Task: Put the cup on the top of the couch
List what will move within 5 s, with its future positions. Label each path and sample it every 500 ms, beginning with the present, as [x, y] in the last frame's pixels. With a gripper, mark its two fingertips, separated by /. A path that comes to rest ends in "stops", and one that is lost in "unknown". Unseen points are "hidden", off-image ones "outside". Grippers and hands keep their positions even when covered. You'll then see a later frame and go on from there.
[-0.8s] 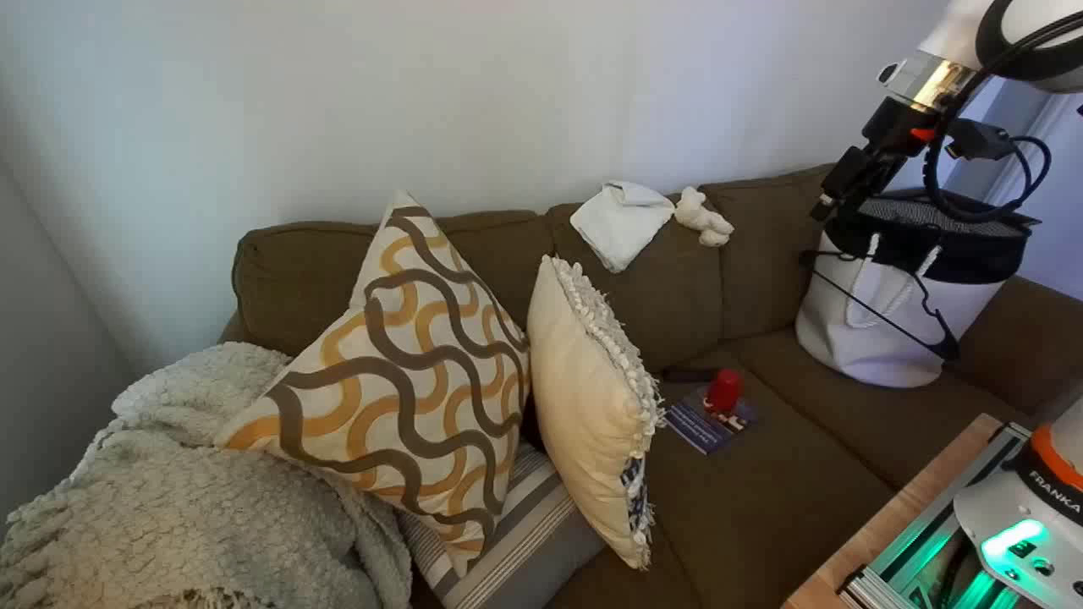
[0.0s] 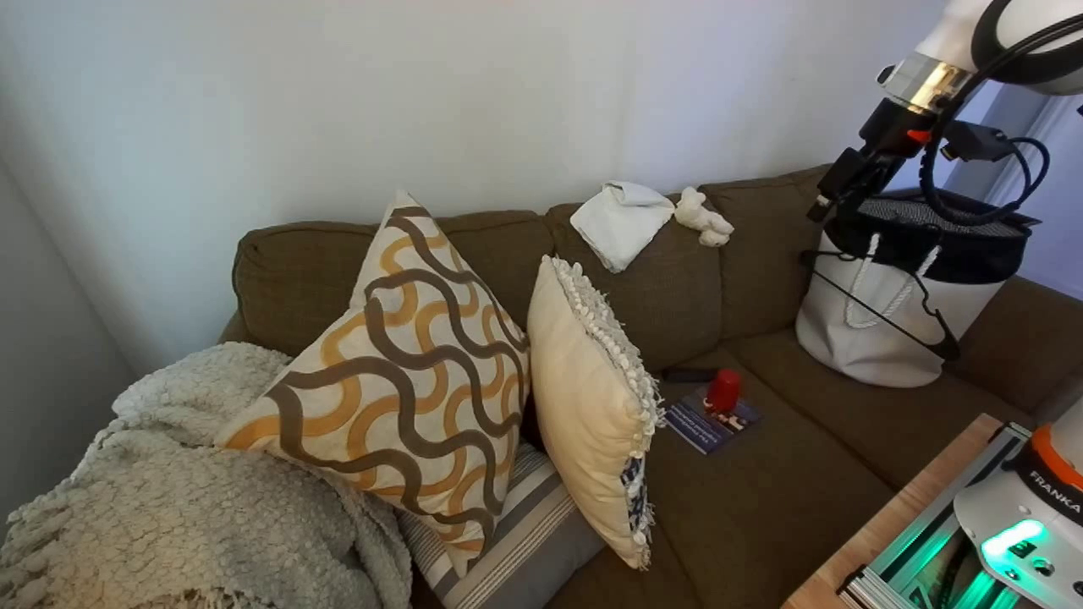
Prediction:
red cup: [723, 391] [723, 391] [723, 391] [723, 391] [723, 391] [723, 391] [723, 391] [723, 387] [725, 378] [733, 337] [715, 287]
gripper: [840, 217]/[814, 221] [820, 271]/[789, 278] [824, 307]/[791, 319] [822, 305]/[789, 317] [804, 342]/[768, 350] [781, 353]/[748, 358] [757, 375]/[727, 383] [746, 377]/[719, 384] [741, 377]/[720, 383] [749, 331]/[726, 334] [736, 288]/[714, 285]

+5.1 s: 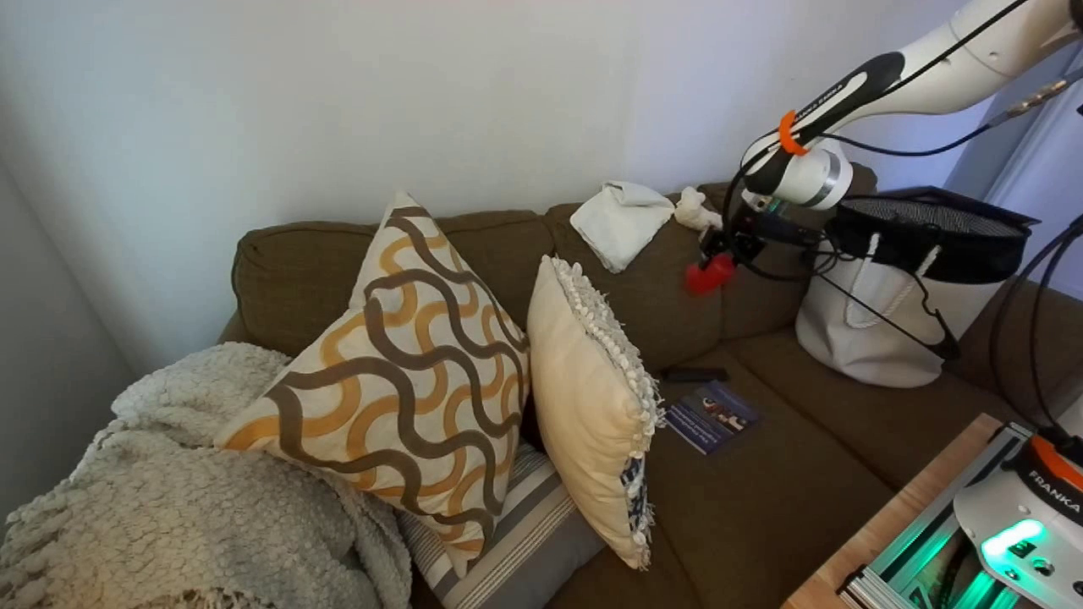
red cup: [709, 274] [684, 232] [665, 197] [650, 165] [643, 166] [626, 181] [623, 162] [618, 168] [612, 174] [607, 180] [607, 193]
gripper: [725, 273]/[702, 269] [691, 219]/[669, 211] [682, 196]/[660, 182] [665, 169]/[645, 151] [656, 175]/[638, 156] [638, 188]/[623, 171] [634, 169]/[621, 152] [622, 178]/[617, 162] [610, 176]/[613, 164] [608, 184]/[615, 174] [609, 194]/[618, 182]

